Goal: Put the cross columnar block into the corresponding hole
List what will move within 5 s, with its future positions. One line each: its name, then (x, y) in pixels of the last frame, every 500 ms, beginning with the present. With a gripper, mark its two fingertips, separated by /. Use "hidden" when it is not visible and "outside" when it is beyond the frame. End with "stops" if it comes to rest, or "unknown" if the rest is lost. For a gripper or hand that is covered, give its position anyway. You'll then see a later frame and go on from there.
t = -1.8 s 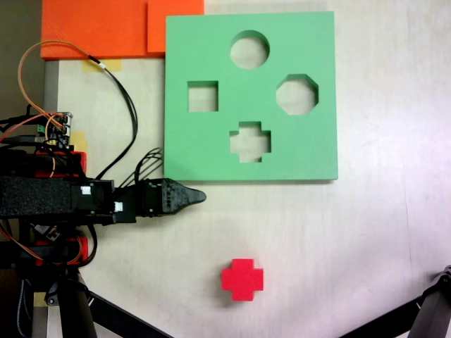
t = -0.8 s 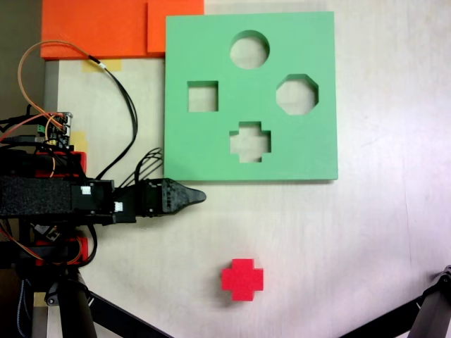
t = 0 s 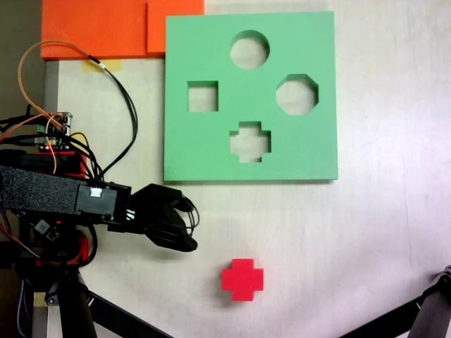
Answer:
red cross-shaped block: (242, 280) (242, 280) (242, 280) (242, 280) (242, 280) (242, 279) (242, 275) (240, 195) (240, 143) (243, 137) (243, 136)
gripper: (204, 235)/(177, 213) (205, 246)/(155, 203) (255, 270)/(203, 218) (260, 291)/(215, 236) (258, 297)/(217, 244) (240, 284)/(211, 245) (237, 284)/(209, 245) (251, 219)/(210, 189) (250, 154)/(204, 137) stops

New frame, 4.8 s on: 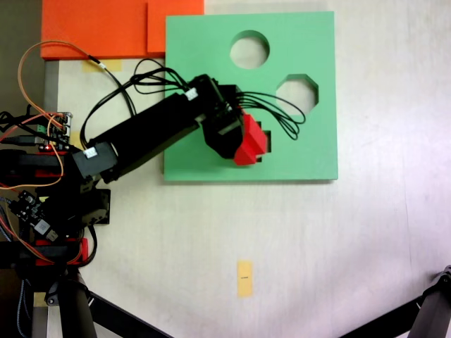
gripper: (250, 152)/(206, 134) (250, 152)/(206, 134) (255, 147)/(210, 129) (256, 149)/(213, 131) (262, 150)/(219, 134) (264, 153)/(221, 136) (278, 138)/(209, 119) (237, 165)/(191, 153) (222, 204)/(176, 192) (193, 205)/(155, 203) (201, 202)/(171, 202)

